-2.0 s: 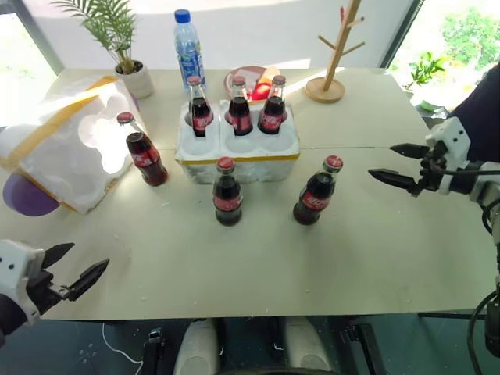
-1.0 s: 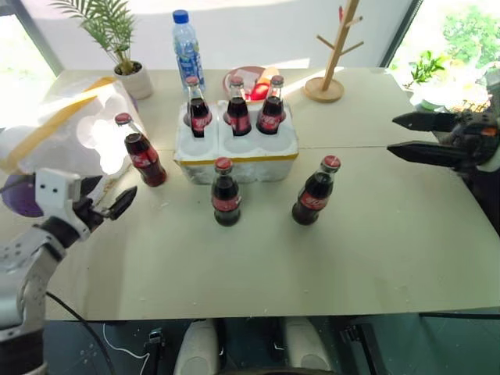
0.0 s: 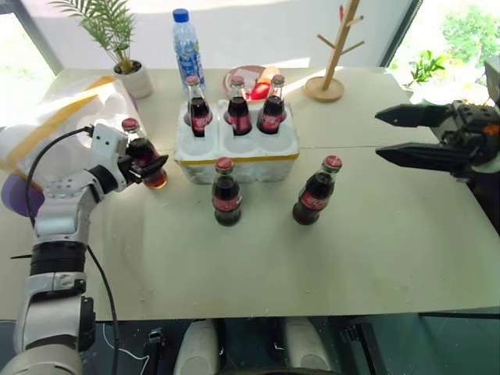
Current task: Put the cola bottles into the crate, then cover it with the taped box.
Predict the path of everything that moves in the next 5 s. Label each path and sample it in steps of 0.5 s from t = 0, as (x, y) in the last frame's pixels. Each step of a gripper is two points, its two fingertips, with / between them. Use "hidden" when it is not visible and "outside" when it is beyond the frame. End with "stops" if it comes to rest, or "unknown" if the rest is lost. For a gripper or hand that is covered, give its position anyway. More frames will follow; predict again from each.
glass cola bottle: (145, 155) (143, 87) (190, 105) (198, 119) (202, 137) stops
left gripper: (144, 146)/(168, 155) (159, 83)/(178, 98) (198, 99)/(215, 115) (205, 110)/(221, 127) (197, 114)/(211, 138) (152, 126)/(157, 161) (162, 154)/(164, 190) (164, 161)/(166, 197) (185, 165)/(187, 200) (210, 172)/(213, 204) (229, 180)/(234, 213)
right gripper: (374, 116)/(375, 151) (376, 110)/(372, 143) (372, 115)/(363, 146) (369, 117)/(359, 149) (360, 121)/(350, 155) (341, 147)/(337, 192) (288, 204)/(268, 233) (263, 202)/(241, 228) (294, 181)/(279, 217) (329, 153)/(320, 199) (351, 133)/(345, 180)

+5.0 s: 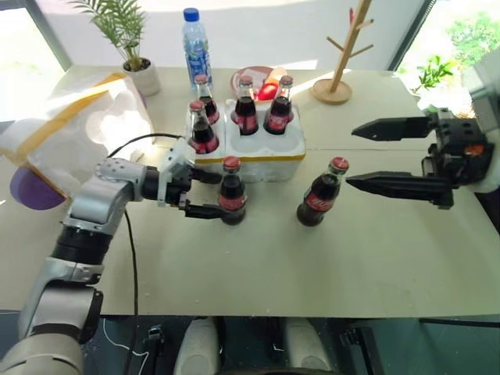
glass cola bottle: (229, 194) (234, 191) (259, 106) (248, 107) (247, 127) (247, 135) (247, 135) (247, 135) (246, 135) (243, 133) (241, 133)
glass cola bottle: (321, 194) (321, 194) (321, 194) (321, 194) (321, 194) (321, 194) (321, 194) (321, 194) (312, 175) (288, 129) (277, 125)
left gripper: (229, 180)/(234, 213) (238, 179)/(243, 203) (264, 102)/(275, 120) (251, 103)/(263, 116) (248, 116)/(264, 132) (238, 114)/(251, 141) (229, 123)/(229, 161) (233, 139)/(231, 177) (221, 133)/(223, 170) (193, 124)/(202, 159) (173, 122)/(187, 156)
right gripper: (351, 133)/(345, 180) (342, 134)/(337, 180) (342, 131)/(331, 173) (348, 130)/(332, 169) (347, 131)/(330, 168) (357, 137)/(341, 172) (363, 165)/(346, 193) (335, 190)/(314, 207) (309, 169)/(289, 183) (284, 125)/(267, 140) (272, 111)/(253, 130)

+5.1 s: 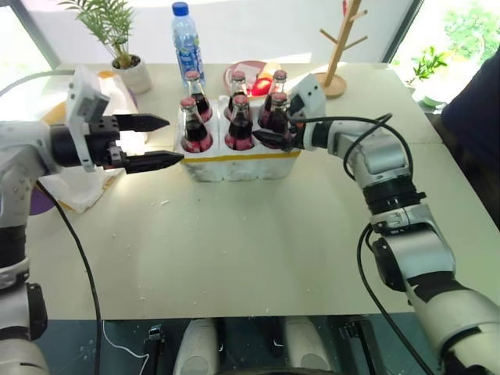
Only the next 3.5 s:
white foam box with yellow tape: (73, 141) (73, 141) (73, 141) (73, 141) (92, 64) (160, 29) (241, 80) (242, 105)
left gripper: (170, 123)/(185, 156) outside outside (41, 192)/(47, 197) (54, 91)/(59, 101) (100, 32)/(103, 43) (159, 70)/(161, 79) (164, 98)/(166, 105)
right gripper: (272, 112)/(252, 133) (305, 90)/(290, 124) (310, 92)/(304, 134) (311, 101)/(309, 151) (331, 107)/(322, 148) (352, 115)/(337, 149) (361, 123)/(343, 152) (358, 123)/(339, 151)

